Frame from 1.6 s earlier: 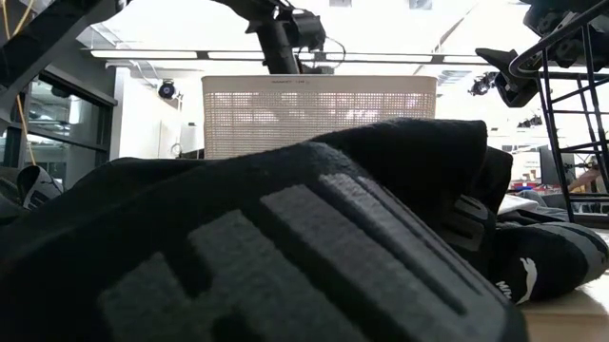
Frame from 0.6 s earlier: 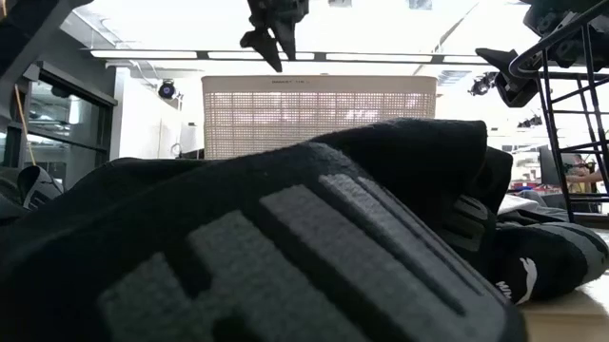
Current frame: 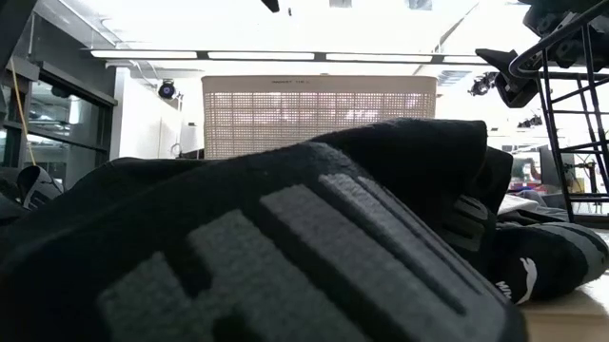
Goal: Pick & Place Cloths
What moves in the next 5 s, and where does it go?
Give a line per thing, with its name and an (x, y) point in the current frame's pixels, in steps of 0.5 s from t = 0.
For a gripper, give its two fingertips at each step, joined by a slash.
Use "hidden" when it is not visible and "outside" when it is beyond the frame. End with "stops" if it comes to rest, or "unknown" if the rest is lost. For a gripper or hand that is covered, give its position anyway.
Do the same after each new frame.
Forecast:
black Puma boxer briefs: (276, 237) (276, 237) (276, 237) (276, 237) (276, 237) (275, 239) (318, 241) (331, 217) (304, 176) (343, 66) (366, 43)
white cloth: (433, 217) (433, 217) (433, 217) (433, 217) (433, 217) (433, 217) hidden hidden (433, 207) (419, 173) (426, 205)
robot's left gripper: (279, 5)/outside outside (279, 47)/(291, 6) (293, 109)/(289, 56) (251, 150)/(190, 127) (269, 155)/(213, 152) (296, 192)/(247, 200) (284, 186)/(283, 186) (316, 21)/(316, 20) outside outside
robot's right gripper: (512, 1)/(478, 52) (512, 1)/(478, 52) (512, 1)/(478, 52) (512, 1)/(478, 52) (512, 1)/(478, 52) (512, 1)/(478, 52) (512, 1)/(478, 52) (512, 1)/(478, 52) (512, 1)/(478, 52) outside/(477, 41) outside/(470, 33)

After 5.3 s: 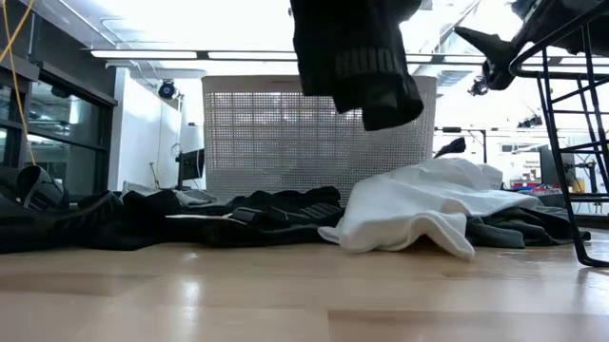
black Puma boxer briefs: (355, 40) (369, 33) (366, 36) (335, 34) (341, 30) (346, 33) (395, 18) (500, 4) hidden hidden hidden
robot's right gripper: outside/(455, 28) outside outside outside outside/(329, 2) outside outside outside outside outside outside

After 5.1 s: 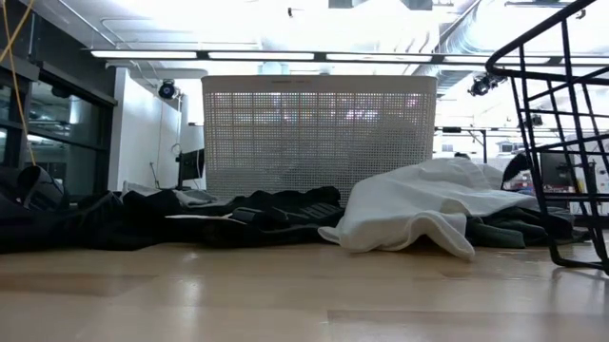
robot's right gripper: outside outside outside outside outside outside outside outside (544, 148)/(561, 144) (467, 157)/(488, 161) (436, 149)/(462, 159)

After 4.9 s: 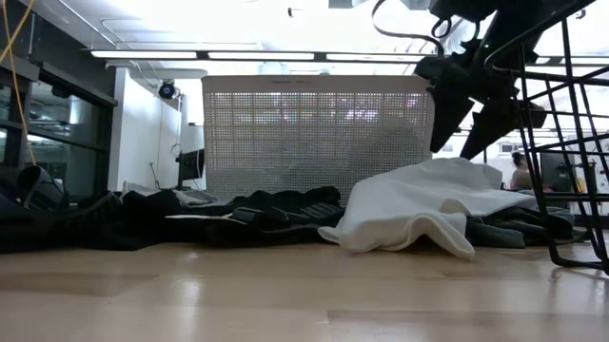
white cloth: (426, 205) (420, 206) (414, 207) (415, 176) (443, 75) hidden hidden hidden hidden hidden hidden
black wire basket: (564, 141) (564, 141) (564, 141) (564, 141) (564, 141) (564, 141) (564, 141) (564, 141) (564, 141) (561, 139) (551, 144)
robot's right gripper: (436, 149)/(461, 159) (434, 175)/(460, 184) (433, 174)/(442, 179) (428, 109)/(428, 109) outside outside outside outside outside outside outside

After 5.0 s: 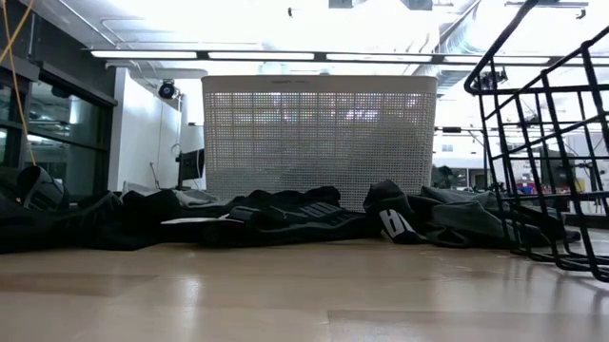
robot's right gripper: outside outside outside outside (595, 51)/outside (554, 116)/(585, 126) (540, 161)/(572, 166) (494, 171)/(530, 180) (497, 213)/(534, 214) (515, 233)/(538, 233) (496, 200)/(497, 200)

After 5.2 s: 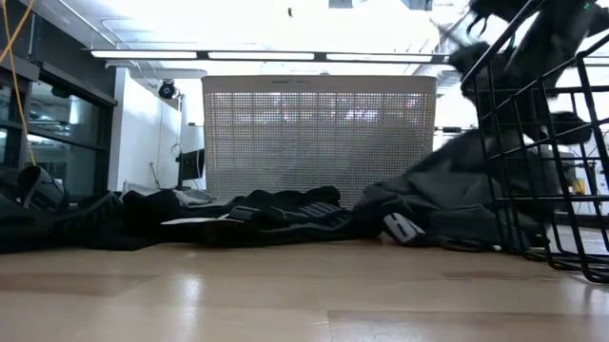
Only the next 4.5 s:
gray boxer briefs: (463, 199) (447, 103) (458, 14) (519, 7) (542, 4) (564, 3) (585, 2) (595, 18) (597, 35) (599, 38)
robot's right gripper: (480, 158)/(480, 159) (449, 22)/(449, 22) outside outside outside outside outside outside outside outside

